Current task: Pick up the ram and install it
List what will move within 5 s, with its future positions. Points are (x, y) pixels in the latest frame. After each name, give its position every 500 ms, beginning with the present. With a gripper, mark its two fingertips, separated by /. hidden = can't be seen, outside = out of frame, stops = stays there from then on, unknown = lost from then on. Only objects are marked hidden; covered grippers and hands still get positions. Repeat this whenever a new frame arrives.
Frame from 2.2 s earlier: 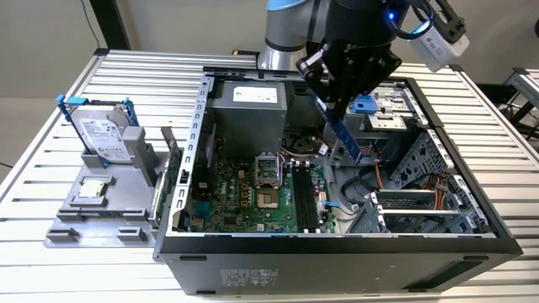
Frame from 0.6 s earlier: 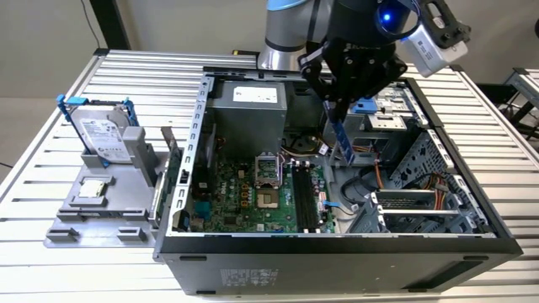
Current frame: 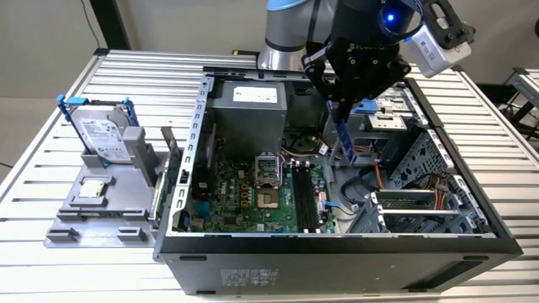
blue RAM stick: (341, 131) (346, 132) (348, 132) (349, 133) (349, 135) (349, 136) (348, 138) (347, 139) (347, 141) stops
gripper: (338, 119)/(338, 119) (342, 119)/(342, 119) (346, 120)/(346, 120) (347, 120)/(347, 120) (346, 121)/(346, 121) (346, 123)/(346, 123) (346, 126)/(346, 126) (346, 128)/(346, 128) (345, 130)/(345, 130) stops

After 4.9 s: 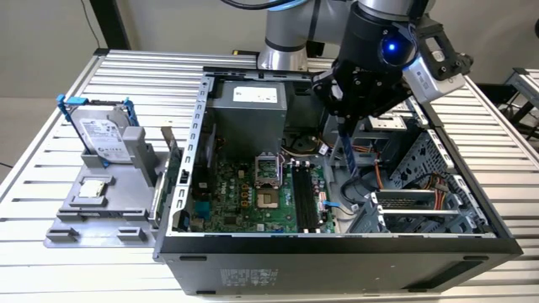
blue RAM stick: (346, 144) (346, 146) (346, 147) (345, 148) (345, 148) (345, 149) (345, 150) (345, 150) (343, 152) stops

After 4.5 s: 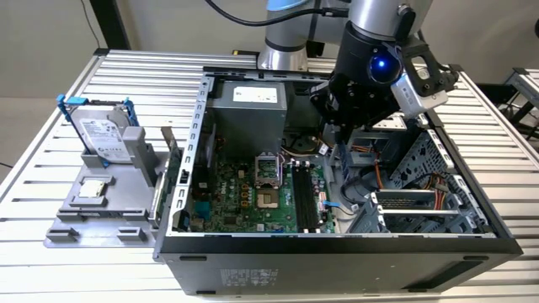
blue RAM stick: (342, 152) (340, 153) (339, 155) (337, 159) (334, 163) (333, 166) (331, 169) (329, 172) (328, 175) (326, 178) (325, 180)
gripper: (341, 140)/(341, 140) (339, 141)/(339, 141) (338, 144)/(338, 144) (336, 148)/(336, 148) (334, 151)/(334, 151) (332, 155)/(332, 155) (330, 158)/(330, 158) (329, 162)/(329, 162) (328, 165)/(328, 165) (327, 168)/(327, 168) (325, 170)/(325, 170)

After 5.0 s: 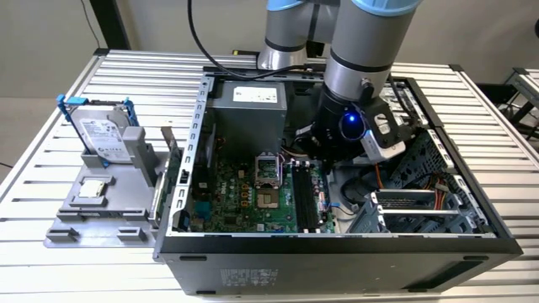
blue RAM stick: (325, 180) (323, 183) (322, 186) (320, 189) (318, 191) stops
gripper: (325, 170)/(325, 170) (323, 173)/(323, 173) (321, 176)/(321, 176) (320, 178)/(320, 178) (318, 180)/(318, 180) (316, 181)/(316, 181) stops

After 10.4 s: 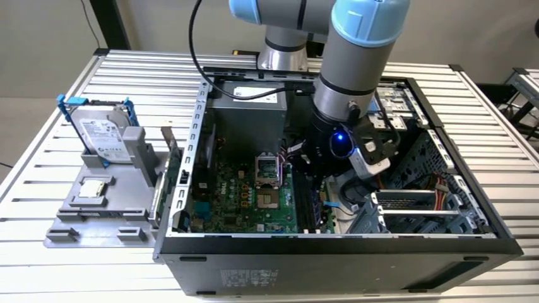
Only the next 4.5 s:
gripper: (315, 186)/(315, 186) (314, 187)/(314, 187) (314, 187)/(314, 187) (337, 183)/(293, 182) (339, 177)/(294, 177) (341, 172)/(295, 171) (339, 166)/(294, 165) (315, 170)/(315, 170) stops

